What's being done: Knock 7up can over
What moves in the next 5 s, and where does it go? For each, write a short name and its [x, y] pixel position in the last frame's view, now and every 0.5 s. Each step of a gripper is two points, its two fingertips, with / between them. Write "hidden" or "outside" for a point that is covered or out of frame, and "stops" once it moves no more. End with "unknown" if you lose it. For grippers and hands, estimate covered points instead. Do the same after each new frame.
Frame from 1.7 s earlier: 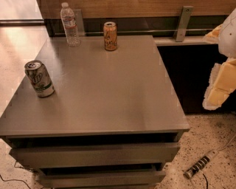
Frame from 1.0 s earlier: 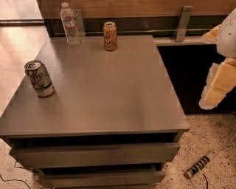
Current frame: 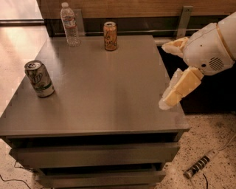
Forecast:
robot gripper with yellow fingers: [162, 106]/[163, 47] [153, 108]/[154, 48] [143, 109]/[145, 49] [128, 103]/[133, 47] [109, 90]/[117, 39] [90, 86]/[98, 40] [72, 88]/[81, 46] [60, 89]/[68, 49] [53, 89]/[62, 51] [48, 90]/[57, 52] [42, 91]/[52, 54]

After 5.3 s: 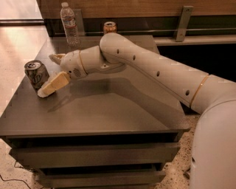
silver 7up can: [39, 79] [39, 79] [39, 79] [38, 80] [36, 79] [33, 75] [31, 70] [36, 68] [44, 69] [53, 71] [59, 78]
robot gripper with yellow fingers: [40, 94]/[50, 56] [37, 90]/[45, 61] [34, 83]/[41, 66] [33, 84]/[40, 67] [32, 83]/[38, 66] [29, 80]/[35, 64] [26, 75]/[31, 61] [29, 73]/[34, 59] [38, 75]/[42, 62] [46, 78]/[49, 64] [52, 84]/[55, 71]

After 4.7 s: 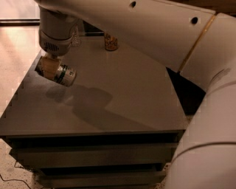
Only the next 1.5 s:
silver 7up can: [56, 72] [61, 80] [62, 85] [63, 85]
robot gripper with yellow fingers: [49, 79]/[52, 65] [54, 87]/[57, 73] [56, 94]/[59, 79] [56, 95]/[59, 80]

